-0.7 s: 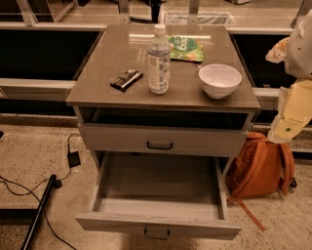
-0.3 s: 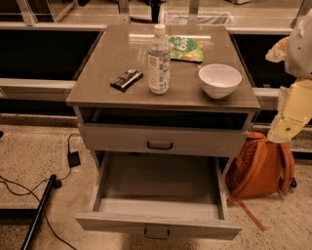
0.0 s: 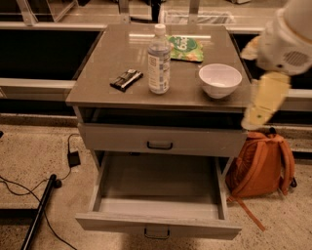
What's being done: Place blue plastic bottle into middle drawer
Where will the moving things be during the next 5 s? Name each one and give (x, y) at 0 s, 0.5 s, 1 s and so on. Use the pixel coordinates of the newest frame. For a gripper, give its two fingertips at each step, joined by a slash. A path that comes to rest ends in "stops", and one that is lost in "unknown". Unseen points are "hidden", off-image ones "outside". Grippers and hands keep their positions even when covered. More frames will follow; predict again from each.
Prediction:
clear plastic bottle with white cap: (159, 61) (159, 61) (159, 61) (158, 61) (154, 61) (153, 63) (157, 70) (161, 93) (164, 128) (167, 159) (169, 166)
robot gripper with yellow fingers: (247, 127)/(242, 55) (196, 95)/(199, 35) (164, 75)/(171, 30) (146, 63)/(155, 32) (138, 55)/(146, 38) (137, 60)/(145, 38) (139, 73)/(147, 42) (146, 95)/(151, 68) (151, 130)/(156, 108) (156, 160)/(161, 141) (158, 168)/(162, 149)

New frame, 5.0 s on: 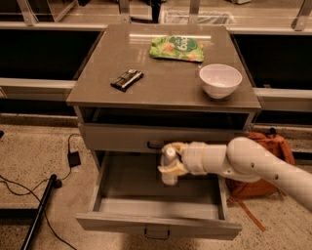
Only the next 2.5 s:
clear plastic bottle with white cap: (169, 166) (173, 177) (176, 187) (180, 193) (182, 194) (182, 194)
robot gripper with yellow fingers: (158, 168)/(162, 149) (163, 178)/(166, 160) (167, 187)/(170, 171) (170, 193)/(174, 176) (172, 204)/(181, 166) (190, 214)/(199, 166)

